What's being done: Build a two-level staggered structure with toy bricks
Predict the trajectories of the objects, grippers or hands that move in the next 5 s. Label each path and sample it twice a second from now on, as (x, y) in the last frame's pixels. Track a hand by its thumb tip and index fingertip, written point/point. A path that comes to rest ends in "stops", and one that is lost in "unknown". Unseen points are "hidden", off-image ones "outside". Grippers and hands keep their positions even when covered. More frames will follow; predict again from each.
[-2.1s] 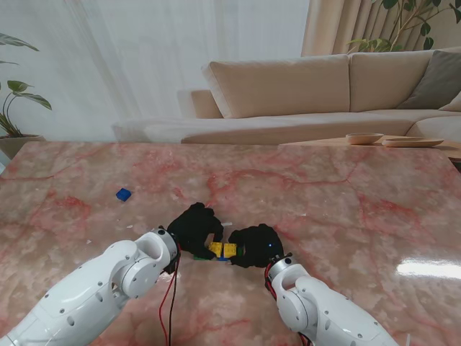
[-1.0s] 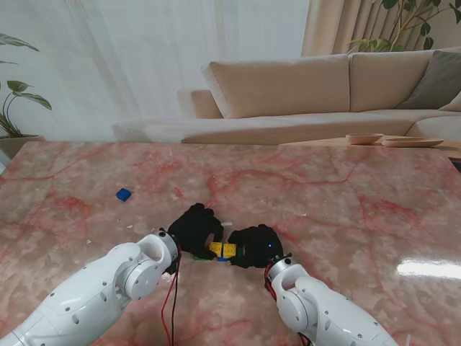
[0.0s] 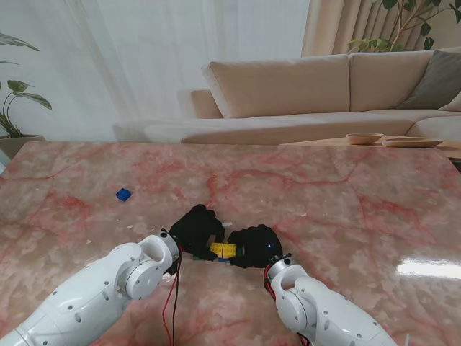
left hand: (215, 257)/(218, 241) (215, 256)/(218, 241) (216, 255)/(220, 240) (216, 255)/(220, 240) (217, 256)/(221, 240) (216, 253)/(222, 237) (217, 241)/(219, 229) (217, 246)/(218, 238) (215, 251)/(216, 246) stops

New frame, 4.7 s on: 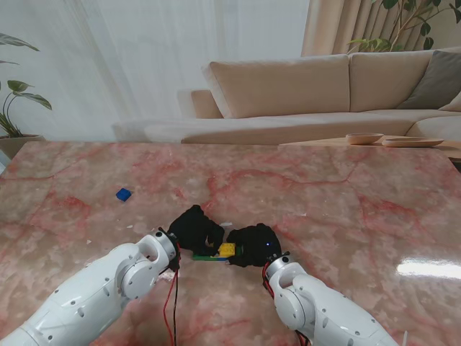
left hand: (215, 253)/(215, 248) (216, 252)/(215, 247) (212, 248)/(221, 235) (195, 236)/(202, 222) (169, 221)/(175, 206) (147, 208)/(156, 190) (133, 201)/(149, 183) (123, 202)/(143, 184) (116, 205)/(135, 187) (112, 208)/(128, 190) (111, 209)/(122, 193)

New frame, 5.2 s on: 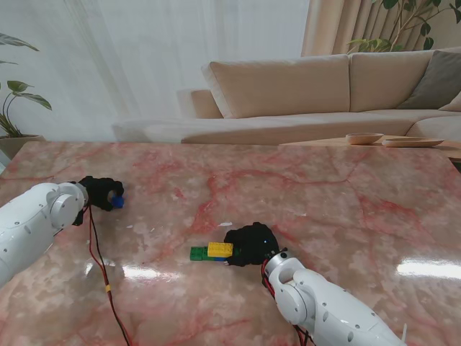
blue brick: (117, 202) (116, 204) (123, 205) (142, 207) (160, 208) (177, 217) (190, 228) (194, 237) (195, 244) (195, 247) (197, 250)
left hand: (110, 209)/(120, 195) (112, 210)/(118, 196) (120, 212)/(125, 198) (139, 214)/(142, 200) (159, 217)/(160, 201) (176, 225)/(176, 209) (188, 236)/(189, 220) (193, 246)/(193, 229) (194, 253)/(195, 236) (193, 256)/(195, 239) (195, 257)/(197, 241)

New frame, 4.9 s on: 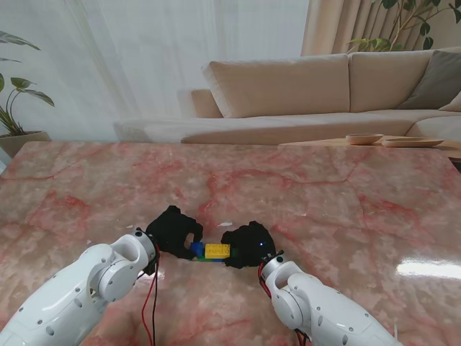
left hand: (194, 257)/(197, 241) (196, 258)/(198, 242) (197, 258)/(199, 242) (197, 258)/(200, 242) (197, 260)/(202, 243) (198, 255)/(204, 232) (196, 253)/(198, 235) (192, 257)/(193, 246) stops

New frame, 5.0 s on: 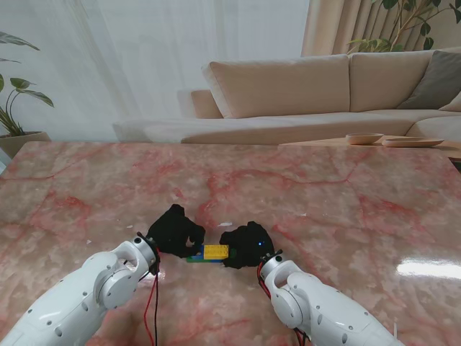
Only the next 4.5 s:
left hand: (198, 253)/(196, 248) (199, 253)/(197, 249) (199, 254)/(198, 249) (199, 256)/(201, 248) (198, 258)/(204, 239) (197, 250)/(202, 228) (195, 246)/(198, 220) (193, 243)/(195, 213) (192, 240)/(192, 205) (189, 239)/(190, 203)
right hand: (223, 264)/(221, 243) (223, 264)/(222, 243) (223, 263)/(222, 243) (224, 263)/(222, 242) (225, 261)/(224, 240) (226, 260)/(224, 240) (227, 258)/(225, 232) (229, 254)/(230, 220) (238, 236)/(238, 200) (249, 220)/(246, 185)

